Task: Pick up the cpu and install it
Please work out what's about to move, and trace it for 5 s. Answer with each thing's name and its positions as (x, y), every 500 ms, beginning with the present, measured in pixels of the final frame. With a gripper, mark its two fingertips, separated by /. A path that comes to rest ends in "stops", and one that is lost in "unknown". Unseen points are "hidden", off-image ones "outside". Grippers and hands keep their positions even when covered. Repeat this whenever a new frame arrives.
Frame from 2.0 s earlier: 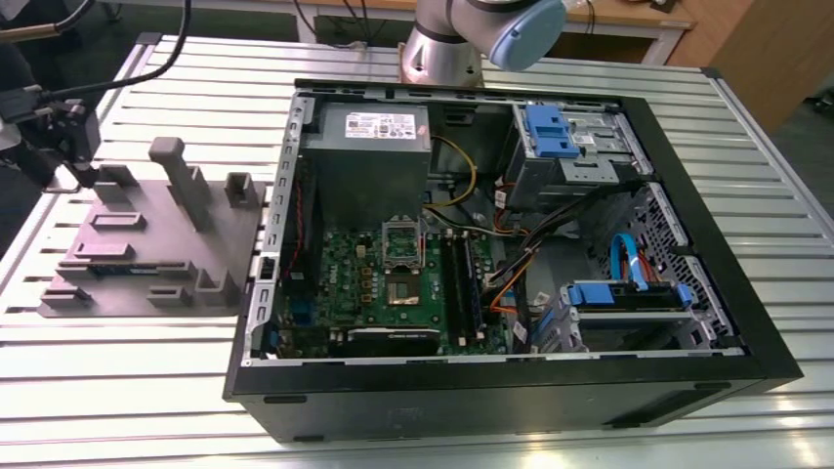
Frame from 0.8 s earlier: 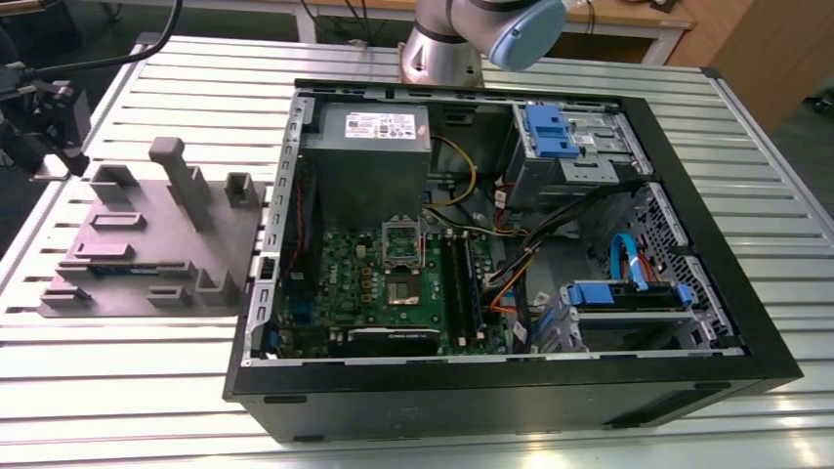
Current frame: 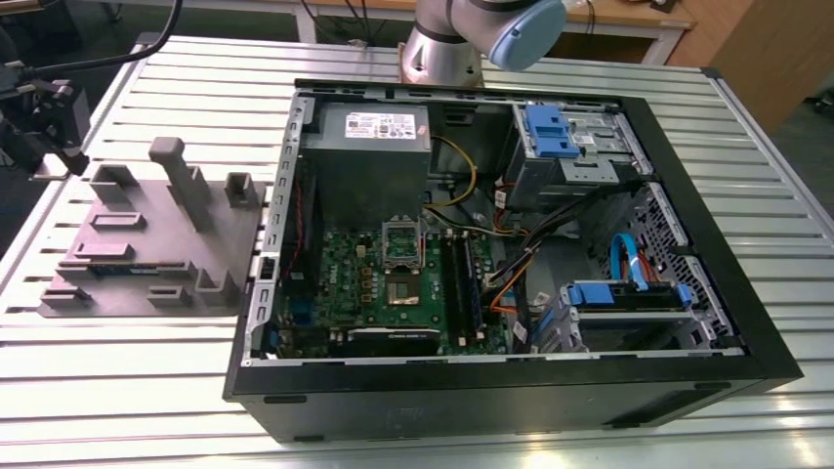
silver square cpu: (51, 167) (49, 163) (45, 159) (39, 154) (32, 146) (23, 136) (16, 125) (10, 114) (4, 103) stops
gripper: (84, 175)/(46, 175) (82, 173)/(44, 173) (78, 168)/(40, 168) (74, 163)/(35, 163) (68, 155)/(28, 155) (60, 145)/(19, 145) (50, 133)/(8, 133) (38, 118)/outside (32, 110)/outside (32, 110)/outside (40, 110)/outside

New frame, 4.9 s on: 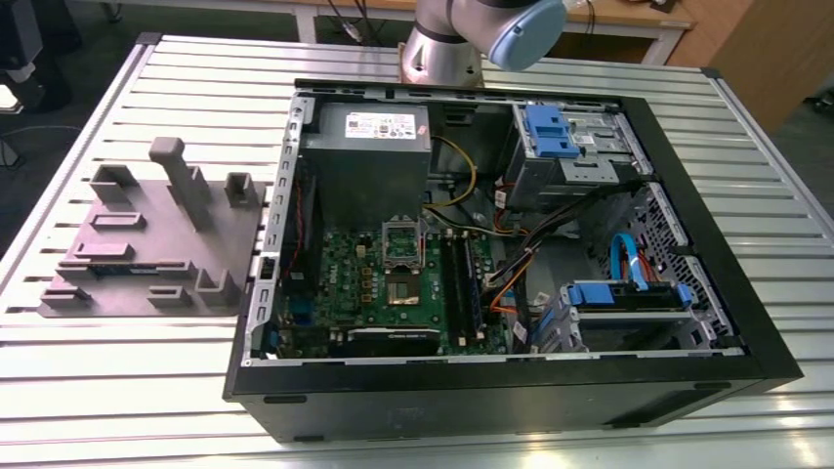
silver square cpu: (4, 98) (10, 98) (14, 98) (16, 98) (18, 98) (19, 98) (21, 98) stops
gripper: (38, 110)/outside (49, 110)/(4, 110) (53, 110)/(8, 110) (54, 110)/(9, 110) (56, 110)/(11, 110) (57, 111)/(13, 110) stops

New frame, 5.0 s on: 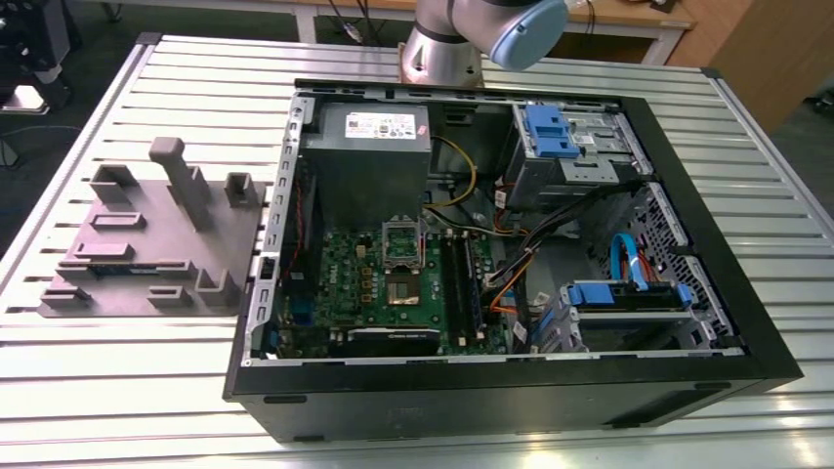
silver square cpu: (26, 99) (27, 99) (28, 99) (29, 99) (37, 100) (47, 102) (49, 102) stops
gripper: (62, 111)/(18, 110) (64, 111)/(20, 110) (65, 111)/(21, 110) (67, 111)/(22, 110) (78, 112)/(34, 111) (84, 112)/(40, 112) stops

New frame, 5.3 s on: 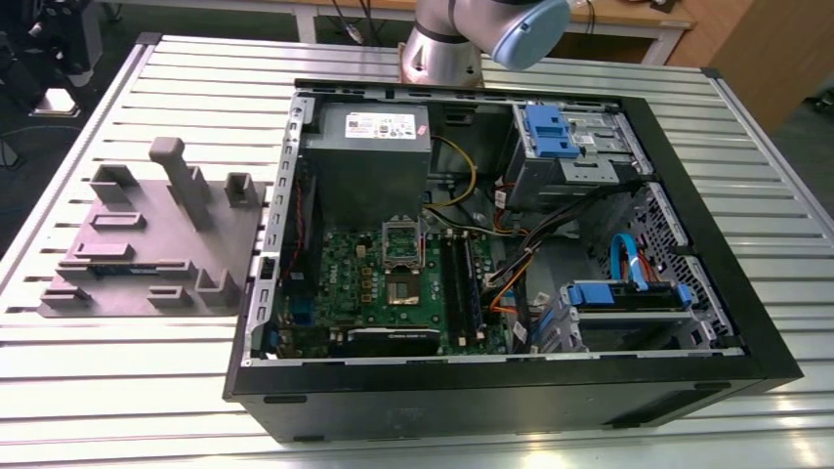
silver square cpu: (57, 102) (64, 102) (68, 102) (70, 103) (72, 103) (74, 103) (75, 103) stops
gripper: (92, 113)/(48, 112) (100, 113)/(56, 112) (102, 113)/(58, 112) (105, 113)/(61, 112) (107, 113)/(63, 112) (108, 113)/(65, 112) stops

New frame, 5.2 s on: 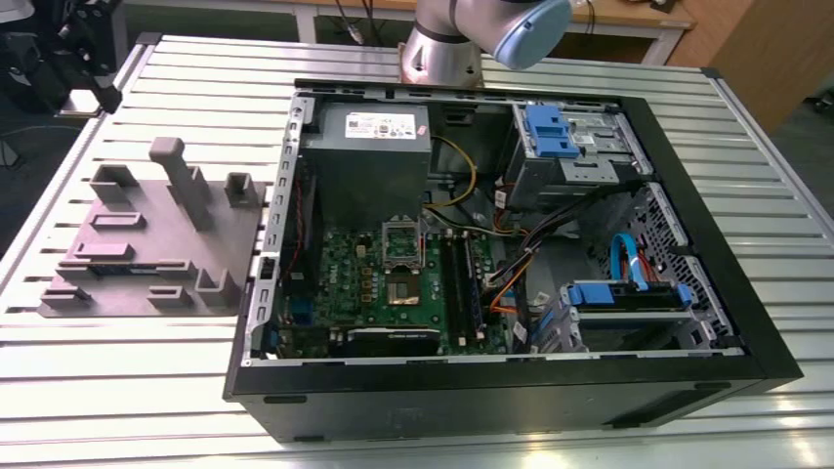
silver square cpu: (82, 103) (85, 103) (89, 103) (91, 103) (93, 103) (94, 103) (96, 103) (97, 103) stops
gripper: (115, 113)/(71, 113) (121, 113)/(78, 113) (122, 113)/(79, 113) (124, 113)/(80, 113) (126, 114)/(83, 113) (127, 114)/(84, 113) (129, 114)/(85, 113) stops

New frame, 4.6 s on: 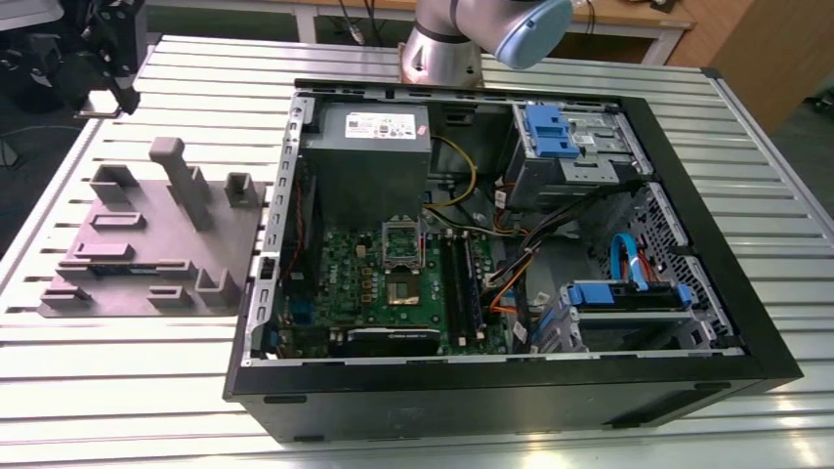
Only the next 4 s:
silver square cpu: (100, 103) (104, 103) (107, 103) (111, 103) (115, 104) (119, 104) stops
gripper: (133, 114)/(90, 113) (135, 114)/(92, 113) (139, 114)/(96, 113) (144, 114)/(101, 113) (146, 114)/(103, 113) (149, 114)/(106, 113) stops

